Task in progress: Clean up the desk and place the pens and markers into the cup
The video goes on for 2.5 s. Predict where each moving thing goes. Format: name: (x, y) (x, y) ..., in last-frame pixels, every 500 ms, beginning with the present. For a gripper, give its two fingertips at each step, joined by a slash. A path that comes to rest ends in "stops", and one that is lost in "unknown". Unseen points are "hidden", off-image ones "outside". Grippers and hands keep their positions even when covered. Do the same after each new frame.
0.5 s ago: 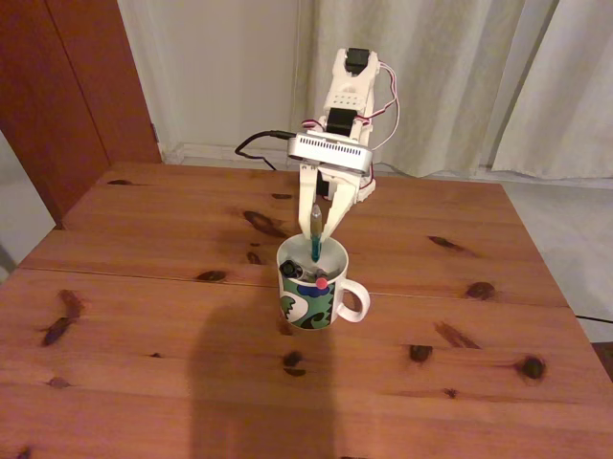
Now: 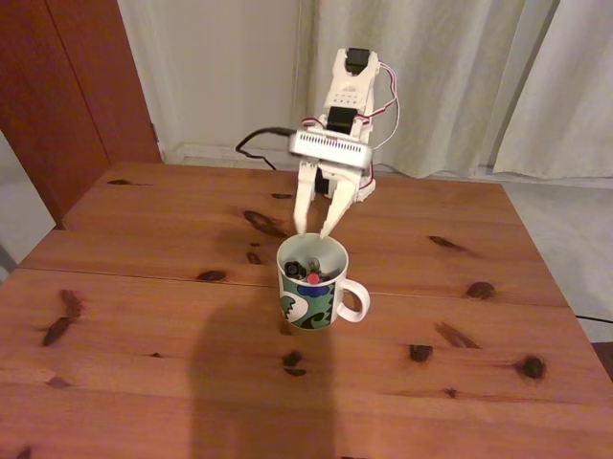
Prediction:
gripper: (318, 239)/(306, 237) (332, 203)/(332, 203) (348, 224)/(348, 224) (353, 231)/(353, 231) stops

